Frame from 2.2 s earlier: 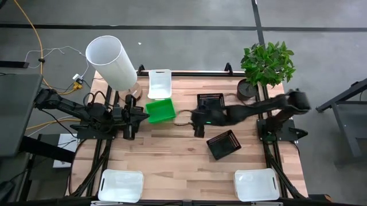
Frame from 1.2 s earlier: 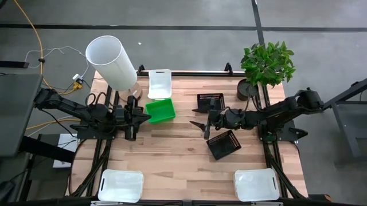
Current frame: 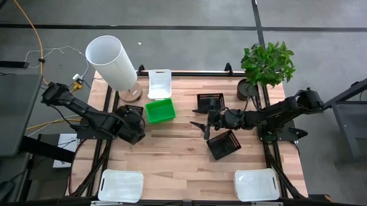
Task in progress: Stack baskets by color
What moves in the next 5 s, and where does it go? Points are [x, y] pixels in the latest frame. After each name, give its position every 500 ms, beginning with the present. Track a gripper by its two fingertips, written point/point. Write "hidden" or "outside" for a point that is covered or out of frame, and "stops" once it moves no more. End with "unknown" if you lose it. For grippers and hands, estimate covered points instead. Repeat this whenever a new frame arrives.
black mesh basket: [131, 116] [131, 116] [131, 116] [131, 116] [129, 115] [127, 114] [142, 110] [156, 106] [188, 103] [204, 102] [208, 103]
robot's left gripper: [137, 117]/[142, 124] [136, 118]/[141, 124] [137, 120]/[143, 125] [136, 120]/[142, 126] [137, 122]/[141, 125] [131, 124]/[131, 124] [138, 117]/[138, 117] [160, 116]/[160, 116] [187, 111]/[187, 111] [208, 112]/[208, 112] [207, 111]/[207, 111]
robot's right gripper: [190, 122]/[192, 112] [190, 122]/[192, 112] [190, 122]/[192, 112] [190, 122]/[192, 112] [190, 122]/[192, 112] [190, 122]/[192, 112] [190, 122]/[192, 112] [198, 141]/[196, 129] [200, 146]/[199, 134] stops

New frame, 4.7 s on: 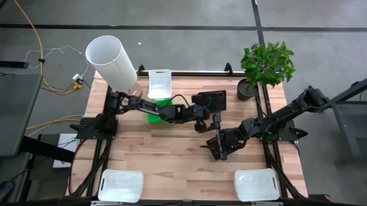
black mesh basket: [210, 101] [206, 105] [205, 107] stops
black mesh basket: [211, 103] [208, 104] [207, 106] stops
black mesh basket: [224, 145] [224, 145] [224, 145] [224, 145] [224, 145] [224, 145] [224, 145] [224, 145] [224, 145] [221, 144] [206, 135]
robot's left gripper: [209, 110]/[209, 110] [204, 111]/[204, 111] [203, 112]/[203, 114] [195, 103]/[195, 110] [171, 118]/[172, 127] [157, 122]/[157, 132] stops
robot's right gripper: [200, 146]/[199, 134] [201, 146]/[199, 134] [201, 146]/[199, 134] [200, 146]/[199, 134] [200, 146]/[198, 134] [198, 140]/[198, 128] [203, 130]/[205, 120] [221, 145]/[221, 135] [219, 142]/[218, 133] [219, 137]/[219, 135] [203, 124]/[203, 124]

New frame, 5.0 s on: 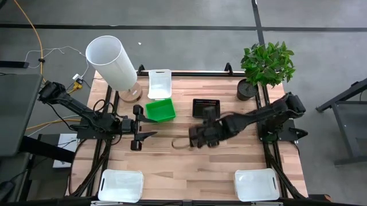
black mesh basket: [206, 135] [205, 112] stops
robot's right gripper: [203, 124]/[203, 124] [205, 103]/[205, 103] [206, 101]/[206, 101] [205, 102]/[205, 102] [209, 105]/[210, 97] [201, 106]/[201, 105] [203, 97]/[203, 97] [199, 97]/[199, 97] [196, 119]/[196, 119] [200, 120]/[200, 120] [200, 120]/[200, 120]

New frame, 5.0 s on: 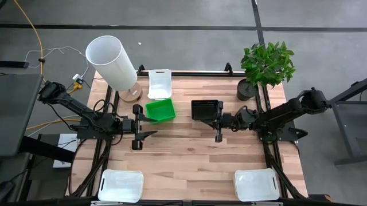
white plastic basket: [121, 186] [121, 186] [121, 186] [121, 186] [123, 183] [129, 175] [135, 167] [160, 117] [168, 84] stops
robot's left gripper: [158, 121]/[158, 131] [163, 146]/[160, 155] [141, 169]/[138, 177] [132, 173]/[129, 181] [131, 166]/[129, 174] [129, 166]/[128, 171] [132, 163]/[132, 163] [165, 100]/[165, 100] [154, 70]/[154, 70] [150, 73]/[150, 73] [153, 75]/[153, 75]

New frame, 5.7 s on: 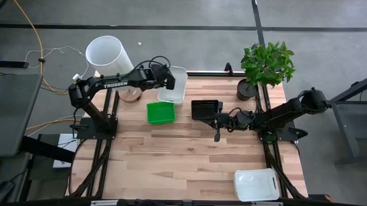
robot's left gripper: [161, 80]/[161, 80] [161, 81]/[161, 81] [162, 80]/[165, 81] [174, 73]/[178, 76] [176, 95]/[178, 102] [162, 121]/[162, 128] stops
robot's right gripper: [200, 120]/[200, 120] [200, 120]/[200, 120] [200, 120]/[200, 120] [200, 120]/[200, 120] [200, 120]/[200, 120] [200, 120]/[200, 120] [199, 122]/[199, 122] [195, 140]/[195, 137] [229, 166]/[230, 158] [246, 171]/[248, 164] [251, 177]/[252, 171]

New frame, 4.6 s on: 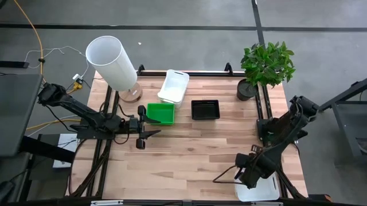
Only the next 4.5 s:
white plastic basket: [256, 185] [256, 185] [248, 184] [235, 173] [202, 128] [176, 90] [176, 84] [175, 78] [176, 82] [176, 85]
robot's left gripper: [161, 123]/[161, 130] [161, 123]/[161, 130] [161, 123]/[161, 130] [161, 123]/[161, 130] [161, 124]/[161, 132] [157, 131]/[156, 139] stops
robot's right gripper: [249, 171]/[251, 165] [252, 176]/[253, 169] [253, 173]/[254, 170] [235, 165]/[235, 165] [194, 122]/[194, 122] [187, 81]/[187, 81] [182, 79]/[182, 79] [186, 79]/[186, 79] [188, 84]/[188, 84] [186, 85]/[186, 85]

